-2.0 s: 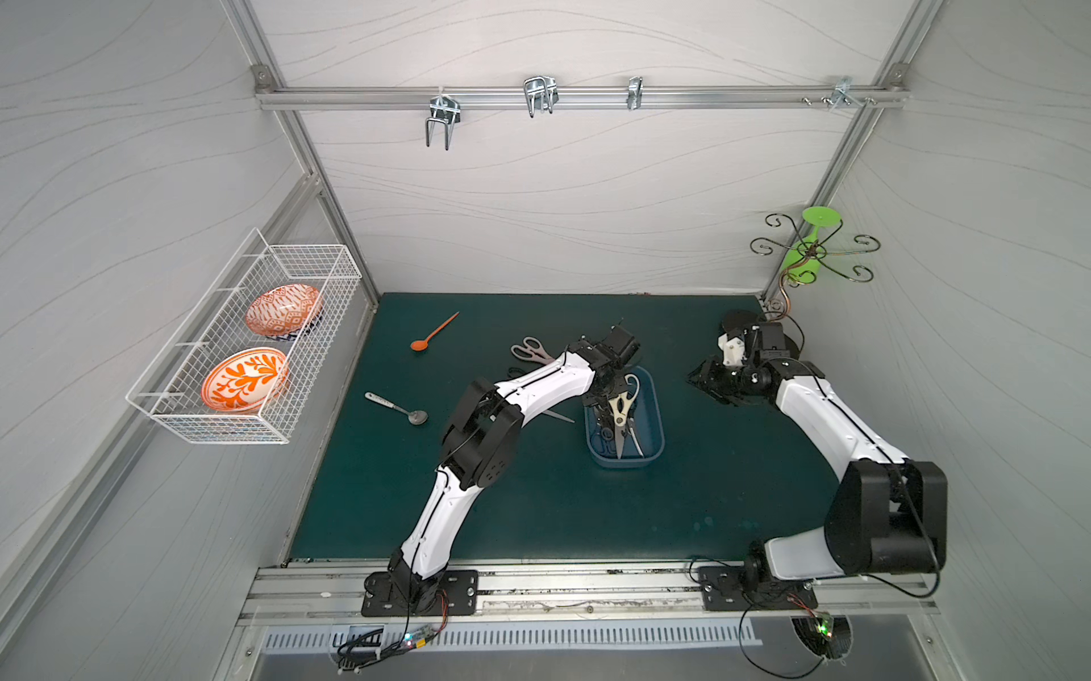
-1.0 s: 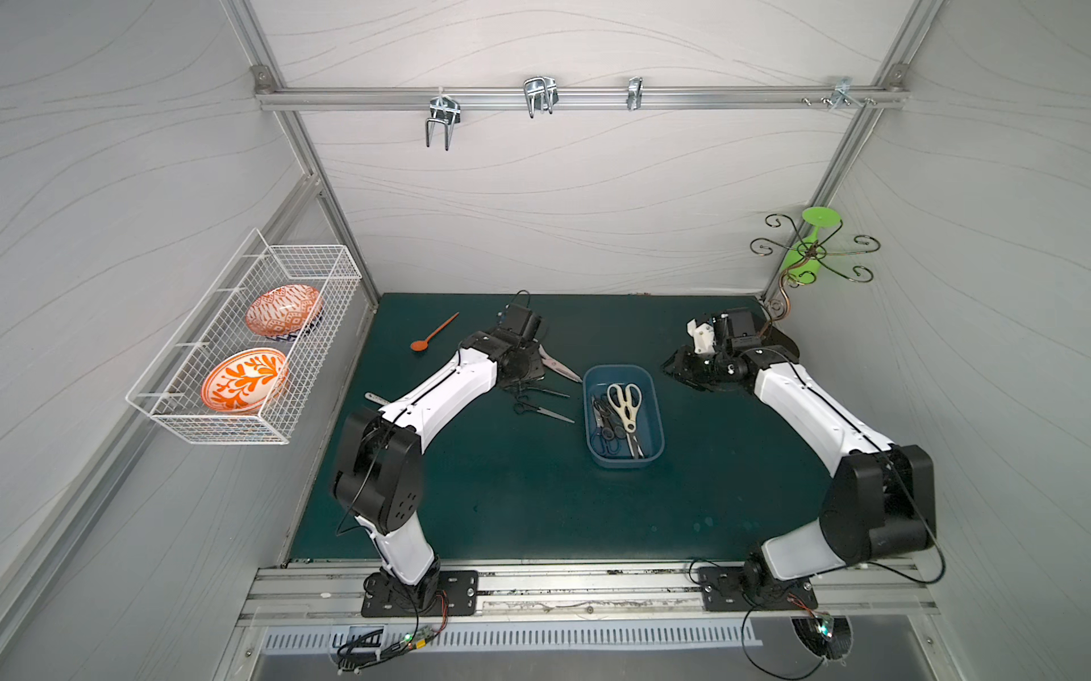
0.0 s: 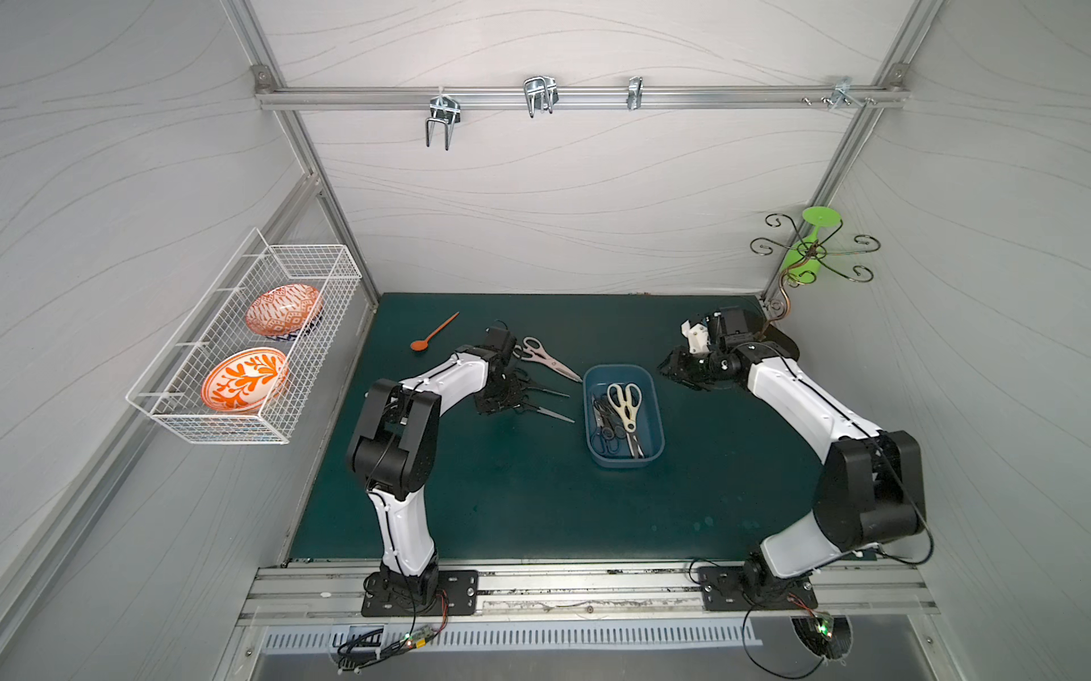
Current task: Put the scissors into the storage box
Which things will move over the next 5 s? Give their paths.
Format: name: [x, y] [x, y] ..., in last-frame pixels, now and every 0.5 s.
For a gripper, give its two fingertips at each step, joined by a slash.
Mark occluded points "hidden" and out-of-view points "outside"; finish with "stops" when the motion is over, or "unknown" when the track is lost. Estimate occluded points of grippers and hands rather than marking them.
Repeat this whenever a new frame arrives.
black-handled scissors with silver blades: [540, 410] [540, 410] [540, 410] [540, 410] [540, 410] [539, 410] [535, 412] [540, 413] [561, 404] [599, 399] [614, 415]
left gripper: [506, 410]/[522, 400] [506, 410]/[523, 402] [506, 409]/[523, 402] [508, 409]/[523, 402] [510, 409]/[523, 402] [509, 409]/[519, 403] [509, 410]/[517, 405] [512, 409]/[521, 404] [534, 396]/[543, 390] [578, 388]/[586, 383] [600, 401]/[609, 398]
right gripper: [658, 366]/[668, 376] [658, 366]/[668, 376] [658, 366]/[668, 376] [658, 366]/[668, 376] [659, 367]/[669, 377] [662, 370]/[672, 380] [664, 372]/[674, 382] [639, 372]/[650, 382] [612, 368]/[624, 379] [659, 361]/[669, 371] [678, 364]/[688, 375]

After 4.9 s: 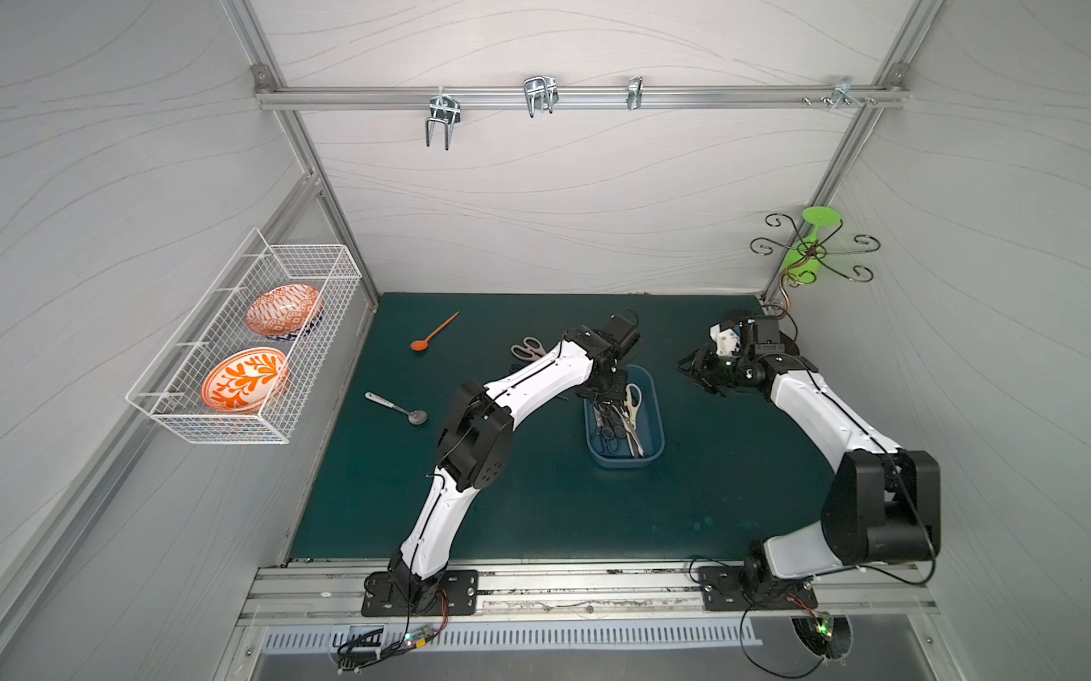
all-black scissors: [534, 383] [534, 383] [534, 383] [534, 383] [534, 383] [534, 383] [533, 383] [528, 385] [528, 384] [555, 367] [592, 372]
left gripper: [600, 400]/[609, 397] [603, 409]/[612, 404] [597, 403]/[614, 398] [506, 371]/[523, 364] [498, 383]/[516, 373] [499, 383]/[515, 375] [503, 381]/[513, 375] [501, 380]/[509, 375] [500, 377]/[509, 372] [527, 356]/[536, 351] [572, 356]/[580, 352]

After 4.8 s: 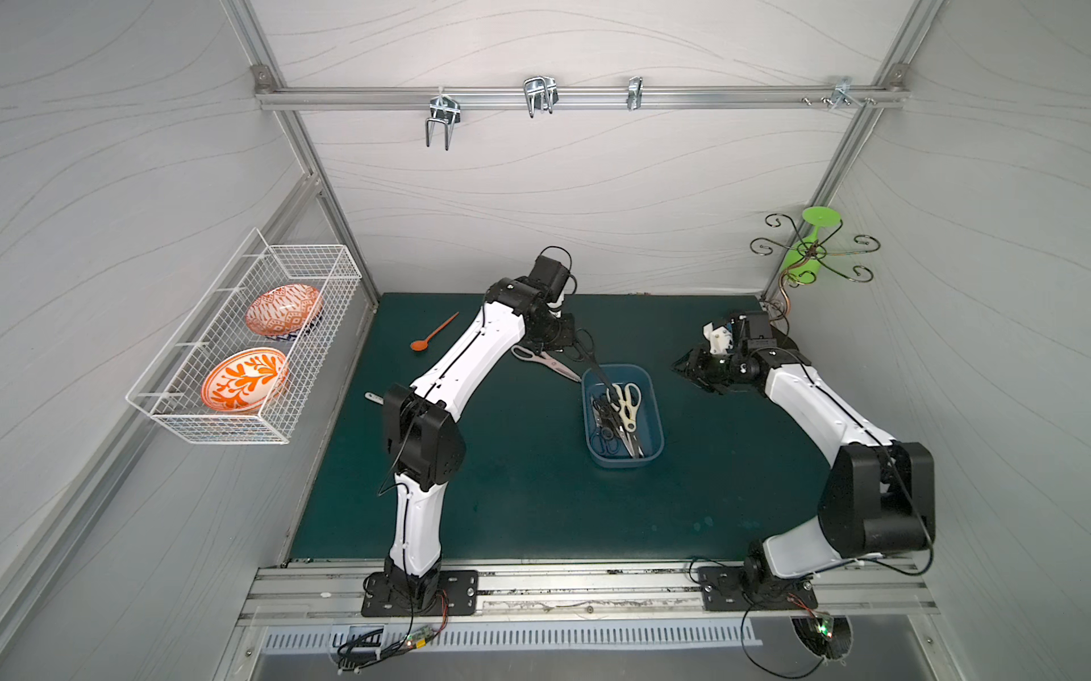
all-black scissors: [586, 359] [601, 391] [612, 418] stops
pink scissors: [544, 358] [544, 358] [544, 358] [544, 358] [544, 358] [544, 358] [544, 358] [544, 358] [544, 358] [536, 371] [531, 376]
left gripper: [564, 344]/[573, 339] [583, 375]/[592, 371] [598, 401]/[608, 397] [593, 393]/[611, 389] [544, 360]/[563, 354] [507, 350]/[525, 342] [505, 353]/[523, 345] [511, 355]/[527, 347] [518, 357]/[532, 349] [518, 359]/[527, 353] [513, 358]/[521, 353]

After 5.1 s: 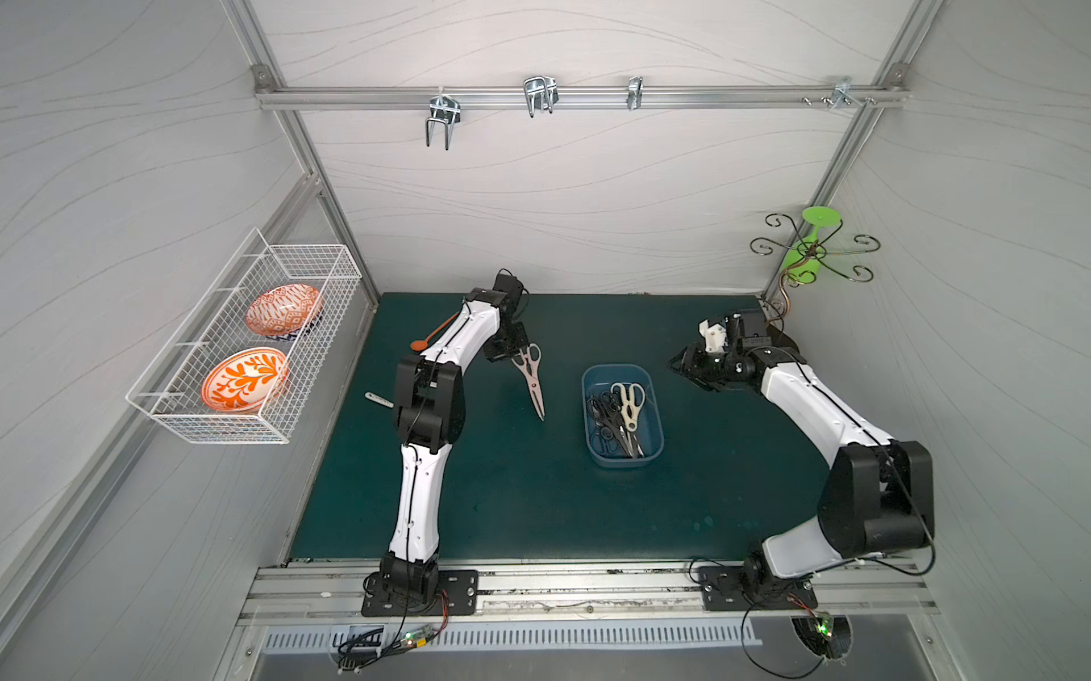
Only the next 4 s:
pink scissors: [530, 376] [578, 381] [605, 387] [619, 400] [624, 410] stops
left gripper: [511, 358]/[520, 352] [560, 361]/[569, 356] [589, 368]/[597, 363] [604, 381]/[613, 375] [610, 392]/[619, 386] [610, 386]/[629, 381] [505, 363]/[499, 334] [478, 396]/[473, 373] [467, 413]/[463, 393]
right gripper: [670, 361]/[680, 371] [675, 360]/[685, 370] [679, 363]/[689, 374] [680, 368]/[690, 379] [684, 369]/[694, 380] [697, 363]/[707, 373] [704, 386]/[707, 407] [688, 389]/[691, 410] [680, 390]/[684, 412]

